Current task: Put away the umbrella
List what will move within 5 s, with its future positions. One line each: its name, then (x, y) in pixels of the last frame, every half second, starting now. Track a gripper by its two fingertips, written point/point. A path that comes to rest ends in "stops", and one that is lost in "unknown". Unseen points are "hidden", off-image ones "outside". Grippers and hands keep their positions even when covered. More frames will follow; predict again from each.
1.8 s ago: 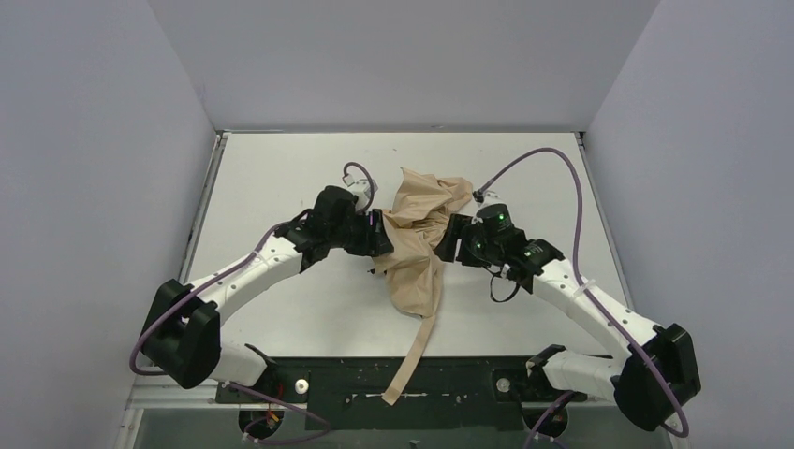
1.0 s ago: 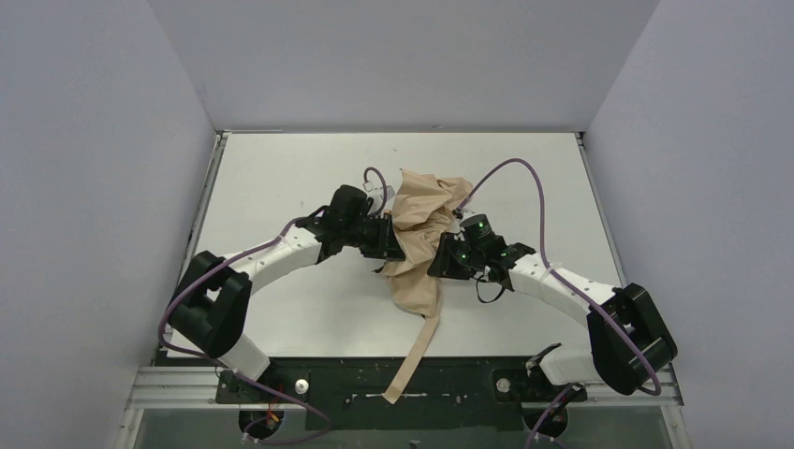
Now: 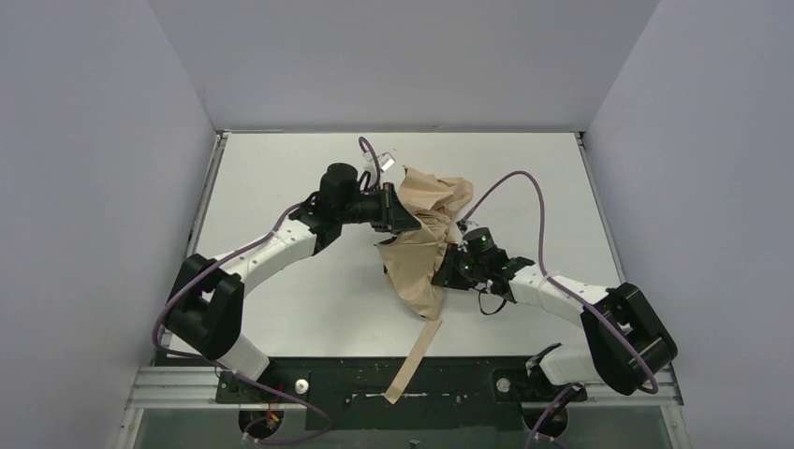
robot's left gripper: (421, 225)/(421, 225) (433, 236)/(433, 236) (429, 259)/(429, 259) (409, 274)/(423, 278) (383, 271)/(400, 276) (382, 277)/(399, 280) (372, 277)/(391, 280) (341, 235)/(364, 234) (327, 215)/(351, 219) (346, 199)/(368, 214) (378, 189)/(394, 210)
robot's right gripper: (432, 282)/(435, 282) (426, 280)/(438, 281) (457, 276)/(473, 279) (453, 246)/(478, 248) (435, 189)/(463, 177) (423, 208)/(439, 190) (424, 248)/(438, 230) (426, 245)/(436, 234) (424, 250)/(430, 236) stops

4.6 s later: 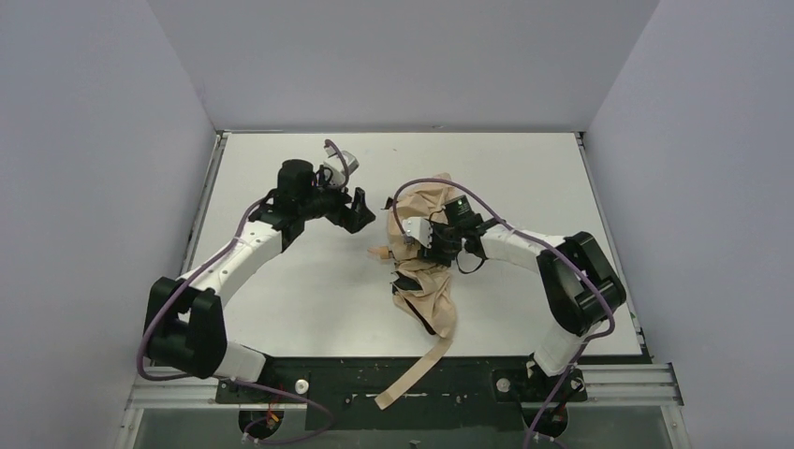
beige folding umbrella: (419, 256) (419, 253) (419, 253) (418, 253) (417, 254) (416, 255) (415, 256) (415, 257) (415, 261) (416, 268) (415, 271)
robot's left gripper: (354, 199)/(375, 215) (385, 195)/(399, 218) (340, 128)/(368, 149) (354, 160)/(375, 184) (394, 203)/(404, 228) (404, 231)/(410, 256) (407, 241)/(412, 264) (408, 247)/(411, 259) (410, 254)/(412, 260) (404, 259)/(405, 267) (408, 251)/(409, 260)
robot's right gripper: (428, 257)/(429, 243) (427, 253)/(427, 241) (426, 252)/(426, 241) (425, 252)/(426, 242) (425, 251)/(425, 242) (424, 250)/(424, 242) (422, 250)/(422, 241) (419, 250)/(422, 236) (427, 254)/(431, 231) (452, 221)/(470, 198) (440, 225)/(455, 202)

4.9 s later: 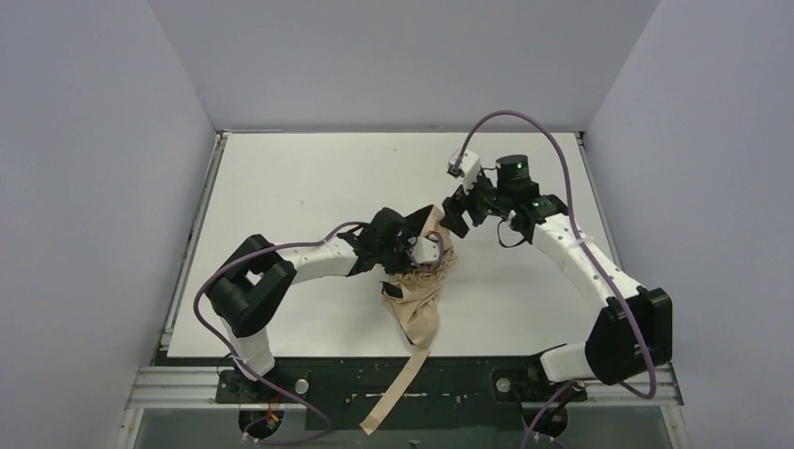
robot's left gripper: (409, 254)/(409, 263) (406, 243)/(407, 252) (407, 244)/(408, 252) (406, 243)/(407, 252) (400, 223)/(408, 251) (361, 220)/(378, 248) (352, 193)/(375, 216) (382, 168)/(400, 190) (397, 223)/(408, 241) (401, 245)/(408, 265) (402, 248)/(406, 262)
robot's right gripper: (441, 221)/(457, 197) (439, 242)/(449, 219) (425, 255)/(434, 232) (423, 255)/(429, 241) (424, 252)/(428, 243) (426, 249)/(428, 238) (425, 243)/(426, 235) stops

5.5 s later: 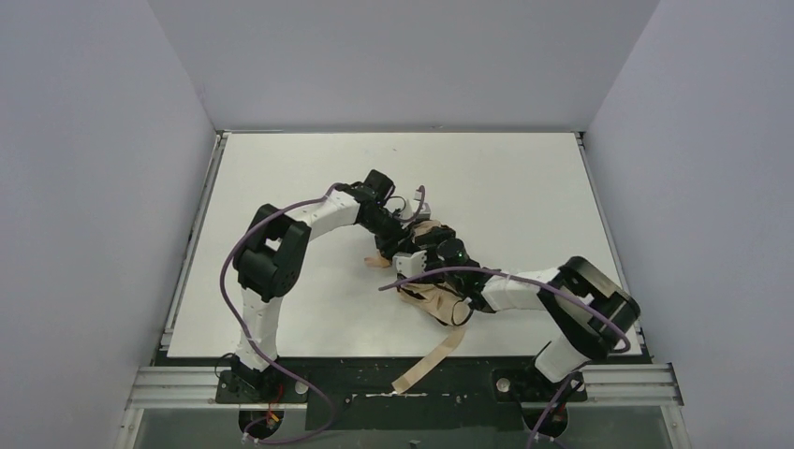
robot's left gripper: (405, 255)/(407, 263) (404, 255)/(406, 263) (397, 251)/(397, 261) (401, 249)/(400, 259) (405, 246)/(404, 256) (404, 246)/(403, 256) (399, 238)/(401, 255) (375, 220)/(386, 240) (348, 192)/(373, 210) (379, 218)/(393, 240) (399, 245)/(406, 267)
robot's right gripper: (431, 249)/(432, 229) (441, 257)/(450, 228) (460, 213)/(487, 195) (440, 228)/(458, 208) (428, 249)/(439, 226) (423, 267)/(430, 253) (424, 261)/(429, 254) (426, 253)/(430, 242) (425, 255)/(426, 245) stops

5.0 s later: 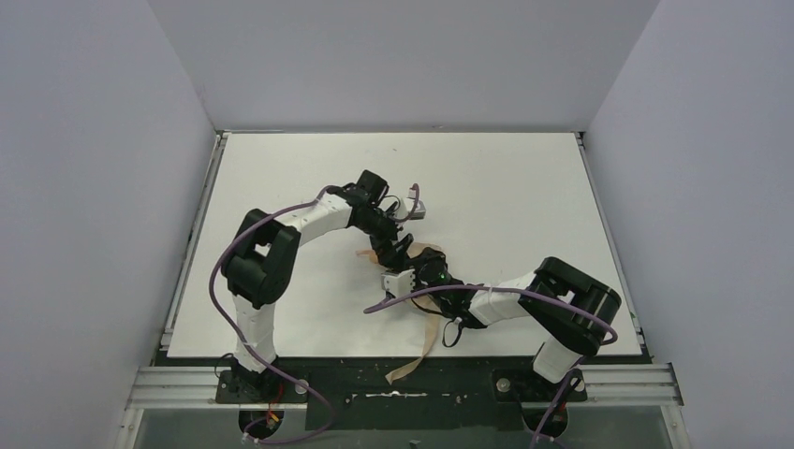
robot's left gripper: (400, 247)/(406, 268) (402, 257)/(404, 267) (407, 262)/(408, 270) (407, 262)/(408, 270) (407, 263)/(409, 270) (407, 262)/(409, 270) (407, 262)/(409, 270) (407, 262)/(408, 270) (408, 262)/(409, 270) (408, 261)/(409, 270) (402, 250)/(405, 258)
robot's right gripper: (426, 260)/(426, 251) (427, 260)/(427, 251) (435, 270)/(436, 247) (446, 252)/(467, 234) (443, 251)/(466, 253) (435, 261)/(454, 267) (432, 267)/(442, 270) (428, 290)/(430, 290) (436, 297)/(448, 297) (465, 260)/(490, 260) (458, 309)/(477, 313)

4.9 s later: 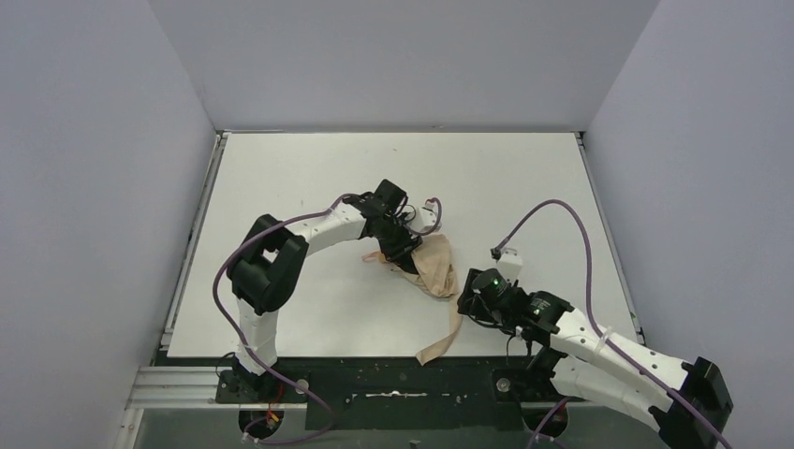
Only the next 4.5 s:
beige folding umbrella: (421, 265) (420, 262) (419, 258) (418, 256) (414, 253) (412, 253) (411, 254) (411, 255) (413, 251) (418, 242)
robot's left gripper: (404, 252)/(406, 260) (402, 248)/(404, 256) (401, 244)/(404, 252) (400, 243)/(403, 251) (398, 240)/(403, 248) (392, 241)/(397, 248) (392, 243)/(396, 250) (390, 242)/(395, 249) (394, 238)/(398, 246) (392, 225)/(397, 232)
robot's right gripper: (460, 303)/(479, 307) (450, 314)/(464, 319) (454, 319)/(455, 320) (454, 325)/(454, 325) (422, 327)/(422, 327) (410, 336)/(410, 336) (413, 345)/(413, 345) (408, 348)/(408, 348) (423, 352)/(424, 352) (449, 354)/(458, 352)

